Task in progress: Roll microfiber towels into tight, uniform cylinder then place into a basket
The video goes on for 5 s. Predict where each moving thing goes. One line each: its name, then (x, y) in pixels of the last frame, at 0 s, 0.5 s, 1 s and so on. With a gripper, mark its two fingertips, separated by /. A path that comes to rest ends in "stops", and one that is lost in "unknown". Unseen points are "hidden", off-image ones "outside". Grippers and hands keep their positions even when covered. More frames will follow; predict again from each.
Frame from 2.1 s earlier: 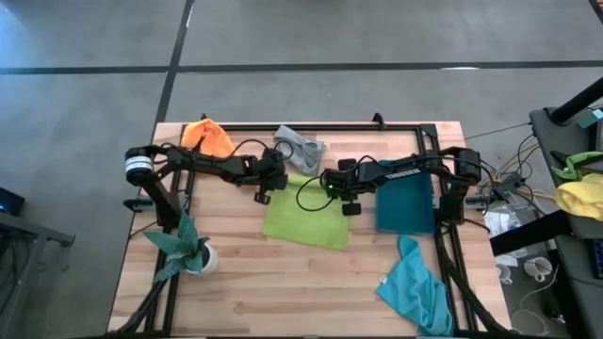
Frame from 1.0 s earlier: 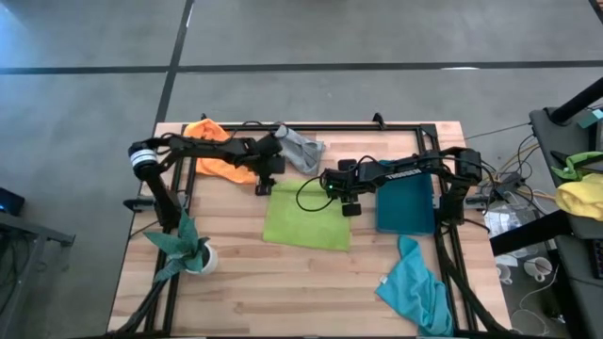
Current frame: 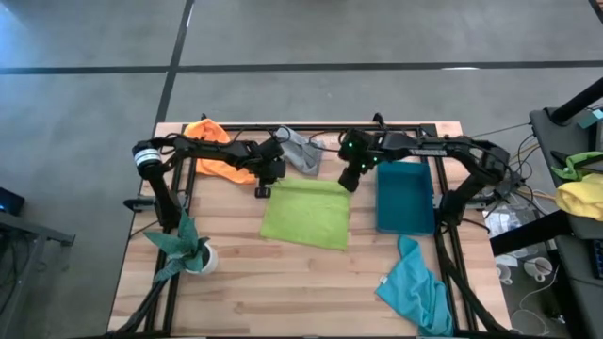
green microfiber towel: (306, 214) (306, 214) (306, 214) (306, 208) (307, 202) stops
robot's left gripper: (275, 181)/(275, 181) (275, 181)/(275, 181) (275, 182)/(275, 182) (273, 175)/(273, 175) (272, 166)/(272, 166) (270, 178)/(270, 178) (273, 173)/(273, 173) (275, 166)/(275, 166) (274, 168)/(274, 168) (268, 172)/(268, 172) (265, 175)/(265, 180)
robot's right gripper: (342, 179)/(345, 174) (341, 190)/(343, 185) (339, 187)/(342, 179) (342, 185)/(342, 184) (344, 173)/(344, 172) (343, 185)/(343, 185) (341, 178)/(341, 178) (346, 175)/(346, 175) (345, 181)/(345, 181) (345, 188)/(345, 185) (337, 191)/(338, 187)

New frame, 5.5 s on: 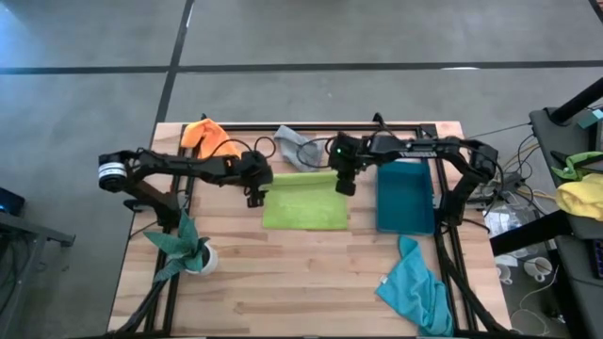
green microfiber towel: (305, 202) (305, 202) (305, 201) (306, 202) (309, 211) stops
robot's left gripper: (265, 173)/(267, 189) (272, 171)/(274, 186) (270, 160)/(273, 174) (270, 160)/(273, 175) (265, 168)/(268, 184) (278, 180)/(280, 195) (281, 172)/(285, 186) (278, 180)/(279, 196) (275, 182)/(275, 188) (276, 182)/(276, 182) (276, 182)/(276, 182)
robot's right gripper: (337, 176)/(338, 171) (340, 179)/(342, 172) (337, 186)/(338, 178) (313, 218)/(314, 210) (319, 231)/(319, 222) (313, 231)/(314, 222) (312, 235)/(313, 227) (312, 236)/(313, 228) (311, 236)/(312, 227) (314, 221)/(316, 212) (338, 187)/(337, 176)

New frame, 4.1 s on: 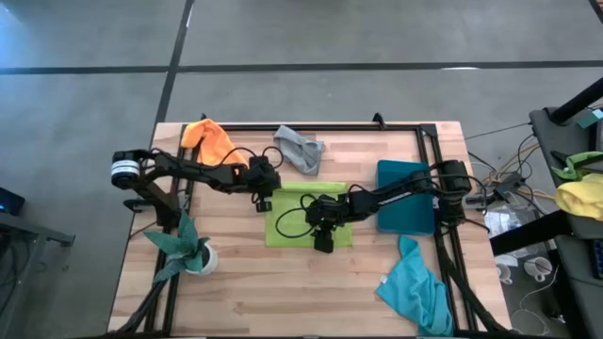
robot's right gripper: (312, 235)/(313, 227) (319, 211)/(321, 200) (338, 188)/(337, 178) (337, 190)/(336, 179) (337, 191)/(336, 180) (338, 185)/(337, 175) (337, 184)/(336, 174) (337, 179)/(337, 179) (340, 173)/(340, 173) (342, 176)/(342, 176) (342, 181)/(342, 178)

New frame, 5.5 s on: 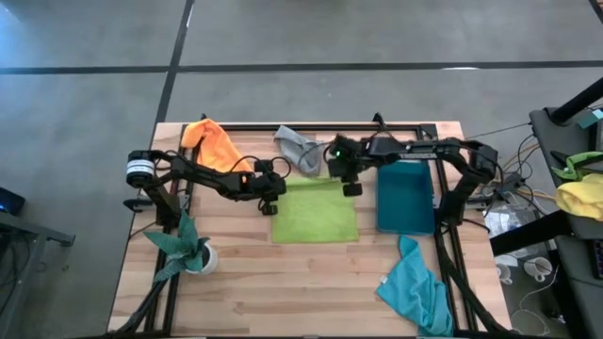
robot's left gripper: (278, 184)/(278, 190) (277, 185)/(277, 190) (277, 185)/(277, 191) (276, 186)/(276, 192) (276, 188)/(276, 194) (272, 181)/(271, 195) (267, 181)/(270, 194) (267, 180)/(269, 194) (266, 181)/(268, 194) (265, 179)/(266, 193) (269, 184)/(272, 196)
robot's right gripper: (339, 176)/(338, 170) (346, 181)/(345, 175) (344, 182)/(344, 178) (345, 184)/(345, 183) (343, 186)/(342, 182) (343, 186)/(342, 182) (343, 186)/(342, 182) (339, 185)/(338, 180) (336, 184)/(336, 176) (337, 185)/(336, 179) (337, 185)/(337, 182)

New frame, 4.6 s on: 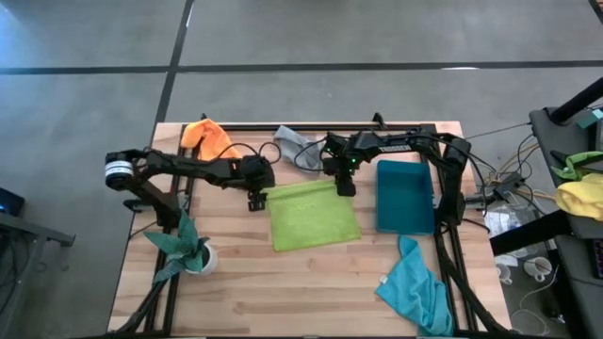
robot's left gripper: (265, 179)/(267, 192) (269, 189)/(273, 200) (271, 194)/(272, 196) (268, 183)/(268, 183) (266, 180)/(266, 180) (267, 185)/(267, 185) (267, 184)/(267, 184) (267, 189)/(267, 189) (269, 187)/(268, 193) (271, 192)/(269, 199) (271, 198)/(269, 205)
robot's right gripper: (337, 185)/(336, 180) (337, 185)/(337, 182) (337, 185)/(337, 182) (337, 176)/(337, 176) (335, 172)/(335, 172) (336, 180)/(336, 180) (337, 174)/(337, 174) (337, 181)/(337, 180) (336, 184)/(334, 180) (338, 187)/(336, 183) (339, 188)/(338, 184)

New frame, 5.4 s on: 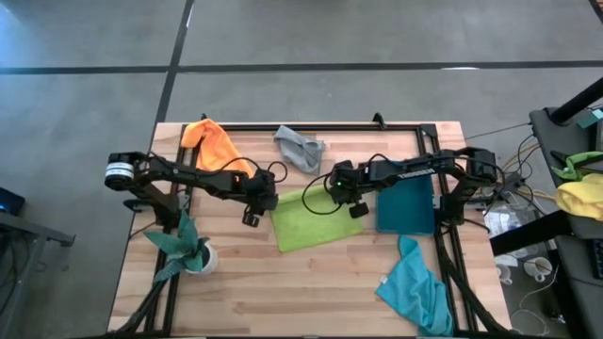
robot's right gripper: (342, 195)/(340, 191) (335, 184)/(333, 180) (337, 189)/(337, 188) (338, 190)/(338, 190) (339, 190)/(339, 190) (342, 191)/(342, 191) (314, 191)/(314, 191) (315, 194)/(315, 194) (327, 181)/(327, 173) (317, 220)/(315, 212) (311, 242)/(310, 235)

